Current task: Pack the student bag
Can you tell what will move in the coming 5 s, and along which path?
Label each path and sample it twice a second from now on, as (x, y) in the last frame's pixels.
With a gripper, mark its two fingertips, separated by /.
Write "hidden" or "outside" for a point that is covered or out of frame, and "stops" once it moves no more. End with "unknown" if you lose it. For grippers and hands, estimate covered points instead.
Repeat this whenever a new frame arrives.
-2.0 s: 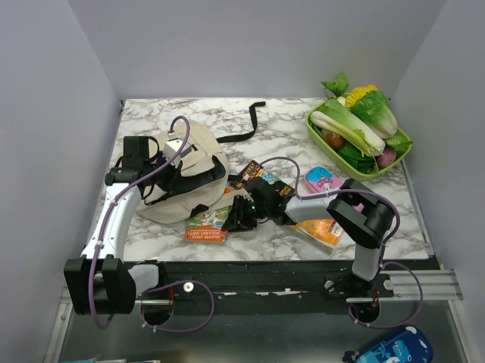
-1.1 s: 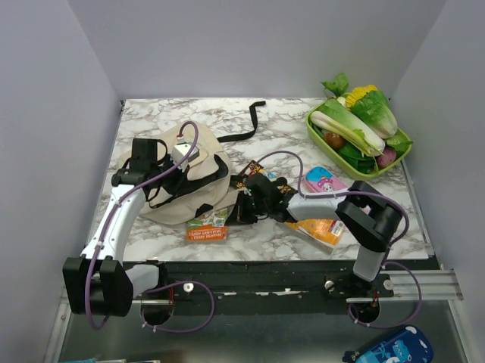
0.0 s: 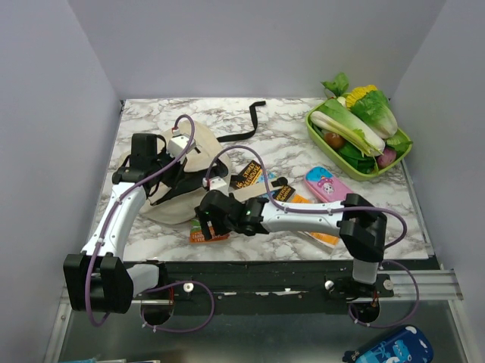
beige backpack: (180, 174) (180, 174) (180, 174) (181, 173) (182, 174) (186, 181) (191, 185) stops
red-orange 78-Storey Treehouse book: (209, 216) (209, 216) (205, 217) (214, 228) (230, 233) (237, 193) (224, 186) (212, 186) (201, 189) (194, 190) (191, 190)
robot's left gripper: (185, 175)/(185, 175) (184, 175)/(184, 175) (184, 174)/(184, 174) (184, 174)/(184, 174) (184, 164)/(184, 164) (193, 177)/(193, 177) (202, 184)/(202, 184) stops
robot's right gripper: (205, 230)/(225, 221) (211, 228)/(232, 218) (218, 226)/(225, 224) (233, 229)/(233, 229) (249, 239)/(249, 239) (254, 196)/(254, 196) (239, 190)/(239, 190) (220, 184)/(220, 184) (219, 198)/(234, 203) (214, 197)/(214, 197) (212, 197)/(221, 199)

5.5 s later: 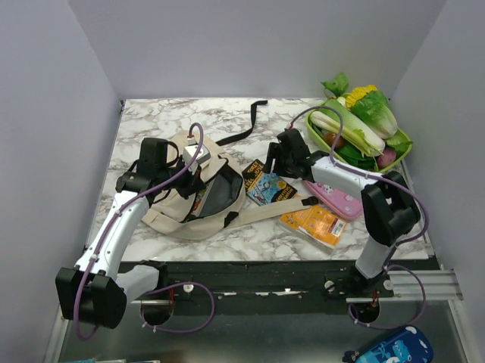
beige backpack: (192, 188) (192, 188) (192, 188) (186, 186) (180, 184) (176, 182) (180, 183) (184, 183) stops
black and blue 169-Storey Treehouse book: (268, 185) (264, 188) (260, 191) (248, 194) (236, 197) (229, 198) (235, 195) (257, 195) (283, 200) stops
robot's right gripper: (264, 170)/(281, 173) (271, 178)/(290, 179) (264, 194)/(278, 196) (254, 200)/(265, 204) (244, 196)/(252, 200) (240, 205)/(241, 206) (249, 201)/(249, 201) (263, 172)/(263, 172) (261, 148)/(261, 148) (274, 174)/(295, 175) (282, 189)/(303, 190)

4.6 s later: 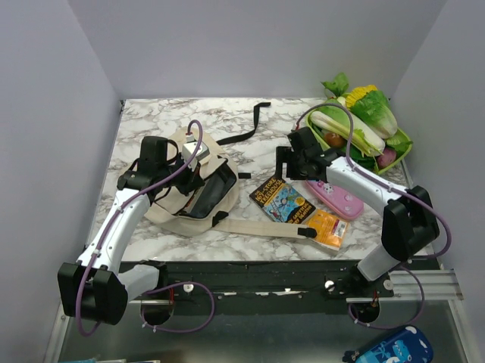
black and blue 169-Storey Treehouse book: (283, 200) (283, 200) (279, 201) (271, 203) (266, 206) (264, 207) (264, 207) (264, 207) (263, 208) (254, 212) (243, 214)
robot's right gripper: (276, 176)/(298, 176) (281, 190)/(302, 191) (278, 192)/(296, 194) (283, 192)/(283, 192) (279, 193)/(279, 193) (273, 187)/(287, 193) (272, 198)/(290, 203) (268, 199)/(285, 203) (267, 203)/(282, 206) (261, 213)/(272, 218) (246, 216)/(252, 222)

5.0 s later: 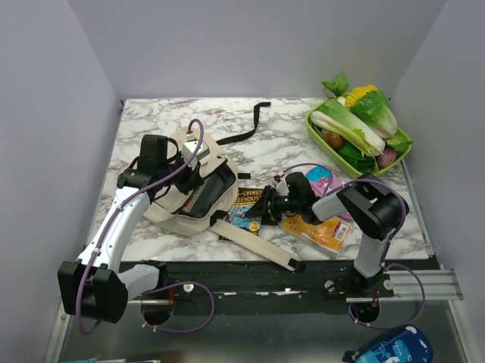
black and blue 169-Storey Treehouse book: (242, 214) (240, 207) (262, 182) (238, 191) (216, 189) (206, 184) (203, 192) (197, 192) (186, 189) stops
robot's right gripper: (245, 215)/(251, 221) (243, 208)/(245, 209) (263, 182)/(265, 183) (240, 202)/(243, 204) (218, 186)/(220, 188) (194, 180)/(203, 185) (209, 192)/(221, 195) (203, 191)/(211, 193) (235, 189)/(253, 193) (302, 204)/(321, 213) (295, 226)/(320, 226)

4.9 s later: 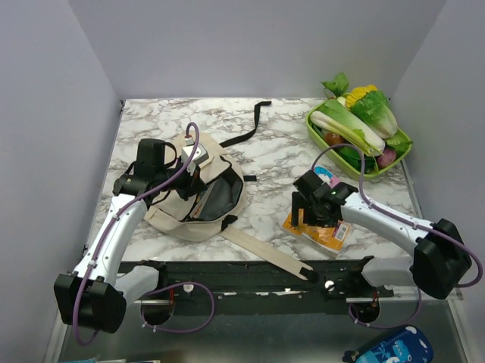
yellow-orange paperback book: (317, 227) (318, 227) (317, 229) (306, 232) (262, 208) (258, 209) (269, 209) (278, 209) (278, 209) (277, 209) (274, 209)
robot's right gripper: (296, 224)/(321, 225) (289, 237)/(313, 230) (294, 235)/(303, 232) (282, 227)/(282, 227) (253, 190)/(253, 190) (247, 190)/(247, 190) (238, 174)/(238, 174) (260, 207)/(282, 199) (257, 220)/(279, 209) (263, 219)/(269, 216) (264, 217)/(264, 217)

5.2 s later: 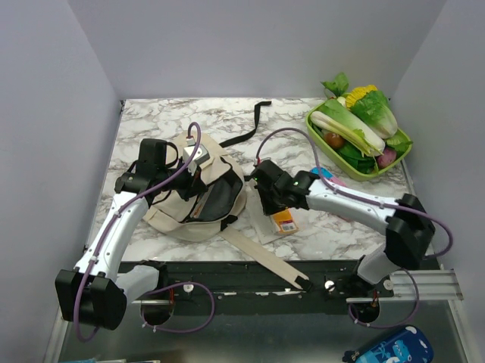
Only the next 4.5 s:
beige backpack: (193, 188) (193, 188) (193, 188) (193, 193) (194, 199) (195, 203) stops
black and blue 169-Storey Treehouse book: (186, 189) (186, 189) (186, 189) (189, 192) hidden hidden hidden (192, 209) stops
yellow-orange paperback book: (273, 209) (260, 201) (246, 208) (234, 216) (218, 215) (205, 214) hidden (190, 210) stops
robot's left gripper: (208, 188)/(208, 188) (208, 188)/(208, 188) (208, 186)/(208, 186) (209, 190)/(209, 190) (210, 203)/(210, 203) (210, 206)/(210, 206) (213, 202)/(213, 202) (212, 206)/(212, 206) stops
robot's right gripper: (266, 210)/(266, 210) (263, 199)/(263, 199) (258, 214)/(258, 214) (246, 217)/(246, 217) (230, 220)/(230, 220) (202, 216)/(202, 216) (202, 226)/(206, 207) (224, 207)/(224, 207) (220, 212)/(220, 212) (228, 197)/(247, 188)

